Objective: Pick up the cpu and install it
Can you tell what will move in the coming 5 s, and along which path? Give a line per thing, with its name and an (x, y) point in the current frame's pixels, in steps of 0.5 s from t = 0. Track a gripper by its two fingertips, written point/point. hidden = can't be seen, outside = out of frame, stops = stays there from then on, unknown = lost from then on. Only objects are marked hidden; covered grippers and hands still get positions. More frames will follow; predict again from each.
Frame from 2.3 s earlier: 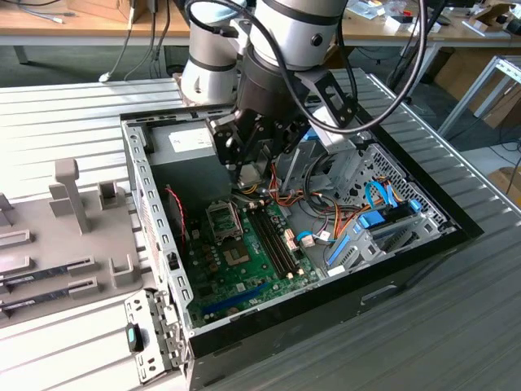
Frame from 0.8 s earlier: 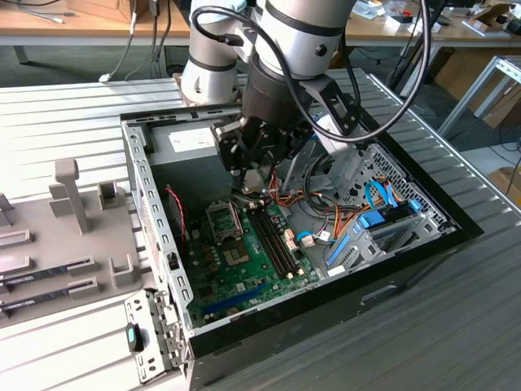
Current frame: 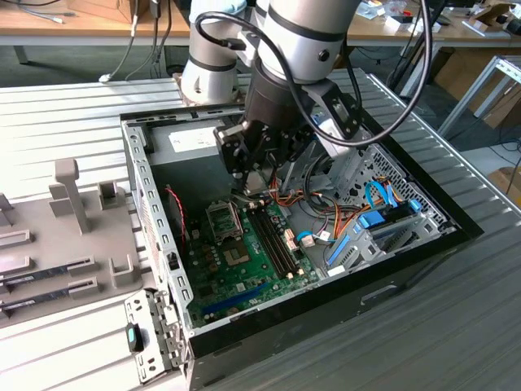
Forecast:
square silver CPU chip: (256, 182) (257, 184) (258, 185) (259, 187) (260, 188) (260, 190) (261, 191) (262, 192) (263, 193) stops
gripper: (265, 181)/(241, 186) (266, 182)/(242, 187) (267, 184)/(243, 189) (267, 185)/(244, 190) (268, 187)/(245, 192) (269, 188)/(246, 194) (271, 190)/(248, 195) (272, 192)/(250, 197) stops

